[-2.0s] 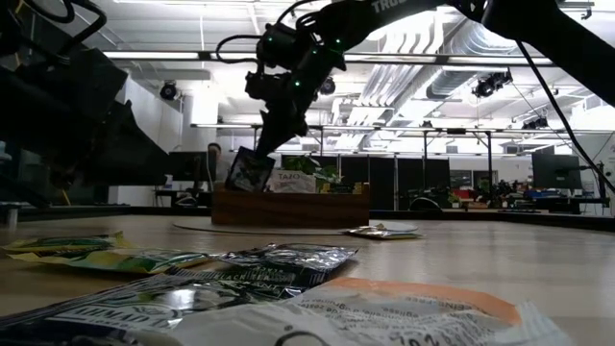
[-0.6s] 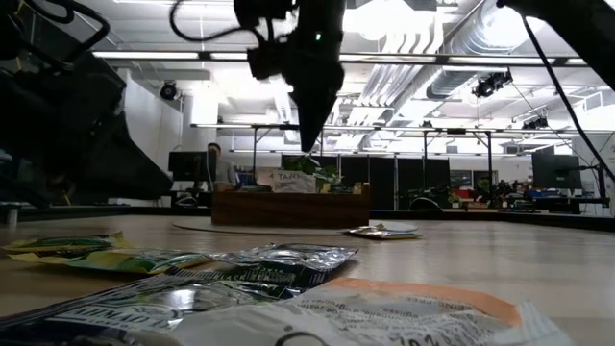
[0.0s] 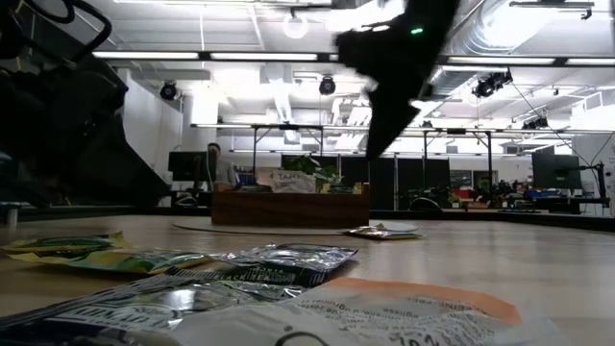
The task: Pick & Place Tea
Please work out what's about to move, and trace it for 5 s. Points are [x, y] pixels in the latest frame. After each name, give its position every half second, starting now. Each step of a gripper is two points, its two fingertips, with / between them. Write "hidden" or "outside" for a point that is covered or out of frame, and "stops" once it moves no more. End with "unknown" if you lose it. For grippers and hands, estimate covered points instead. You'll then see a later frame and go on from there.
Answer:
yellow-green tea packet: [382, 232] [382, 232] [382, 232] [382, 232] [382, 232] [387, 232] [414, 241] stops
robot's left gripper: [155, 184]/[165, 173] [230, 157]/[240, 142] [307, 149]/[318, 132] [366, 165]/[383, 146] [382, 204]/[403, 196] [371, 223]/[378, 222] [381, 265]/[382, 265] [373, 272]/[373, 272] stops
robot's right gripper: [368, 158]/[373, 155] [398, 156]/[404, 160] [397, 186]/[397, 186] [409, 205]/[409, 205] [415, 204]/[415, 204] [415, 175]/[415, 175] [418, 178]/[421, 181] [435, 185]/[438, 195] [428, 231]/[434, 243] [439, 244]/[446, 263] [451, 248]/[454, 262]

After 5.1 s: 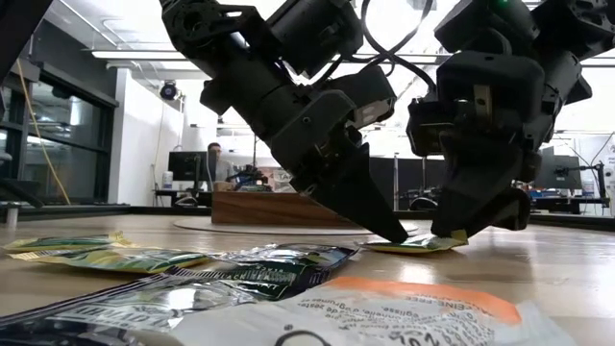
yellow-green tea packet: [414, 244] [413, 244] [413, 244] [417, 243] [399, 206] [360, 160] [344, 156] [343, 175] [343, 186] [342, 191] [342, 192]
robot's left gripper: [371, 274]/[371, 274] [372, 273]/[372, 273] [361, 232]/[361, 232] [314, 228]/[314, 228] [263, 206]/[263, 206] [206, 136]/[206, 136] [189, 126]/[189, 126] [189, 126]/[189, 126] [189, 126]/[189, 126] [188, 126]/[188, 126] [186, 133]/[186, 133]
robot's right gripper: [452, 251]/[454, 262] [456, 262]/[456, 263] [456, 265]/[456, 265] [452, 264]/[452, 264] [432, 217]/[432, 217] [363, 132]/[363, 132] [352, 162]/[352, 162] [352, 177]/[352, 177] [353, 177]/[353, 177] [356, 179]/[352, 170] [347, 152]/[345, 137]

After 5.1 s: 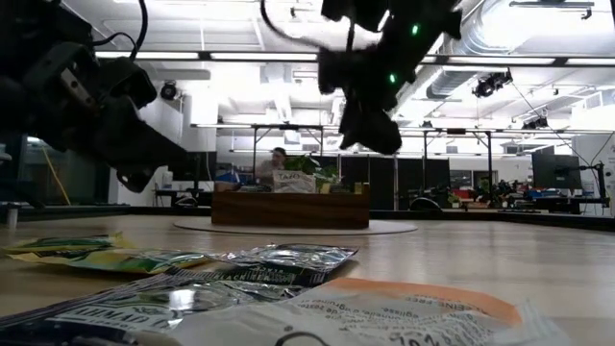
yellow-green tea packet: [65, 244] [65, 244] [65, 244] [65, 244] [65, 244] [65, 244] [64, 241] [66, 238] [72, 236] stops
robot's left gripper: [184, 140]/[184, 140] [158, 175]/[158, 175] [146, 191]/[146, 191] [150, 188]/[150, 187] [151, 206]/[151, 205] [121, 223]/[121, 223] [104, 234]/[104, 234] [87, 236]/[87, 236] [66, 237]/[66, 237] [54, 235]/[52, 231] [66, 236]/[67, 197]
robot's right gripper: [340, 147]/[340, 132] [252, 88]/[262, 97] [113, 153]/[114, 153] [144, 189]/[144, 189] [144, 189]/[144, 189] [68, 175]/[68, 175] [61, 218]/[61, 218] [84, 264]/[85, 264] [105, 288]/[105, 288] [110, 298]/[110, 298] [117, 312]/[117, 312]

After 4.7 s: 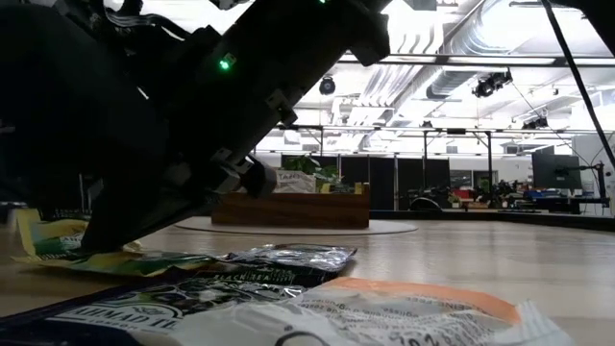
yellow-green tea packet: [75, 235] [77, 235] [76, 235] [79, 233] [85, 229] [92, 225] [119, 208] [151, 187] [200, 165] [263, 148] [306, 138]
robot's left gripper: [59, 240]/[52, 222] [75, 230]/[82, 190] [69, 215]/[79, 166] [43, 206]/[53, 150] [55, 215]/[68, 169] [46, 193]/[46, 191] [52, 191]/[52, 191] [72, 173]/[72, 173] [160, 136]/[160, 136] [235, 137]/[235, 137] [285, 107]/[285, 107]
robot's right gripper: [113, 305]/[113, 305] [118, 312]/[118, 312] [121, 304]/[121, 304] [123, 289]/[123, 289] [128, 284]/[128, 284] [128, 284]/[128, 284] [133, 228]/[139, 227] [240, 163]/[247, 160] [346, 150]/[351, 146] [381, 97]/[384, 102] [338, 94]/[342, 104]

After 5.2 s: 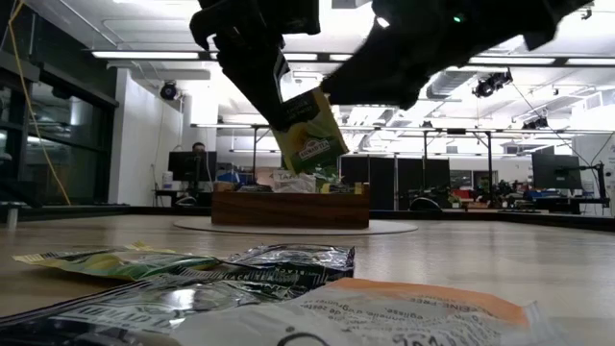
yellow-green tea packet: [307, 132] [305, 134] [303, 135] [324, 151] [344, 167] [354, 153] [350, 151] [345, 164] [343, 173] [341, 183] [340, 186]
robot's left gripper: [280, 109]/[280, 109] [275, 111]/[275, 111] [275, 111]/[275, 111] [275, 109]/[275, 109] [262, 129]/[253, 129] [233, 169]/[226, 168] [248, 137]/[242, 126] [243, 86]/[231, 65] [240, 87]/[227, 65] [240, 88]/[228, 65] [236, 108]/[225, 86]
robot's right gripper: [320, 88]/[326, 100] [294, 107]/[302, 116] [296, 109]/[300, 113] [299, 113]/[300, 113] [330, 152]/[330, 152] [357, 125]/[357, 125] [347, 129]/[347, 129] [332, 160]/[332, 160] [335, 172]/[336, 173] [333, 165]/[338, 168] [347, 115]/[350, 120]

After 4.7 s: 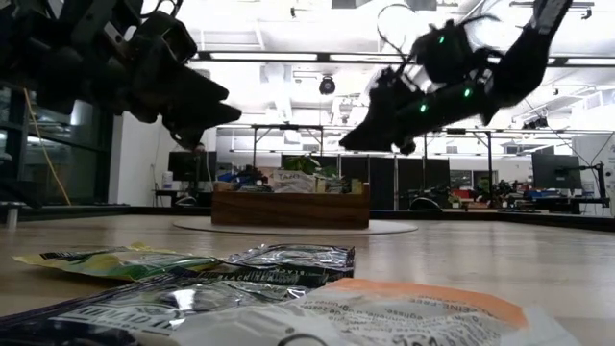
yellow-green tea packet: [121, 262] [121, 262] [121, 262] [121, 262] [121, 262] [121, 262] [121, 262] [122, 262] [122, 262] [123, 261] [104, 261]
dark foil tea packet: [293, 259] [293, 259] [293, 259] [293, 259] [293, 259] [293, 259] [293, 259] [295, 257] [297, 255] [289, 252] [291, 235]
robot's left gripper: [239, 94]/[227, 72] [235, 119]/[225, 97] [217, 101]/[205, 72] [215, 81]/[202, 49] [207, 108]/[198, 78] [230, 151]/[225, 122] [247, 161]/[242, 134] [245, 162]/[240, 136] [243, 162]/[236, 135] stops
robot's right gripper: [336, 144]/[341, 147] [352, 106]/[353, 108] [378, 130]/[378, 130] [322, 176]/[322, 176] [333, 182]/[332, 182] [309, 209]/[309, 209] [270, 209]/[270, 209] [259, 231]/[259, 231] [262, 235]/[262, 235] [286, 255]/[286, 255] [312, 253]/[312, 253]

